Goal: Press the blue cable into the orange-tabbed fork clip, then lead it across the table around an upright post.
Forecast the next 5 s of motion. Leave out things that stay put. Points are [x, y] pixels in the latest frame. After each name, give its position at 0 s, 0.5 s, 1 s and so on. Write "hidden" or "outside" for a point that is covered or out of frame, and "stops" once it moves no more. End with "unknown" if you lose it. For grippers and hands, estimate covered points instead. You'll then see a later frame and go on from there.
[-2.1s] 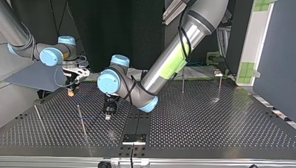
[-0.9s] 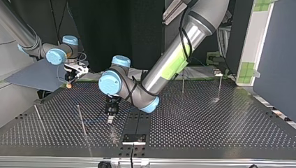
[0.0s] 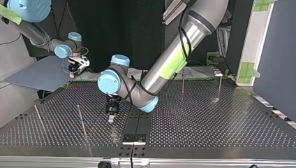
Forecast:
robot's left gripper: [111, 118] [111, 118] [112, 118] [117, 117] [120, 116] [116, 115] [117, 114] [110, 105] [105, 100] [89, 90] [84, 96]
robot's right gripper: [74, 74] [76, 69] [80, 68] [81, 69] stops

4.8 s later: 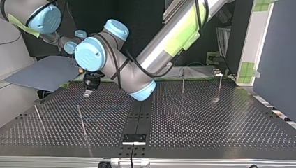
robot's left gripper: [87, 91] [83, 103] [92, 98] [93, 98] [100, 99] [104, 101] [104, 101] [104, 98] [107, 100] [110, 102] [112, 100]

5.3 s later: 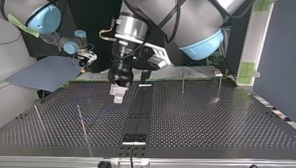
robot's left gripper: [116, 98] [125, 91] [131, 83] [139, 73] [152, 62] [156, 53] [160, 45] [167, 39] [168, 42] stops

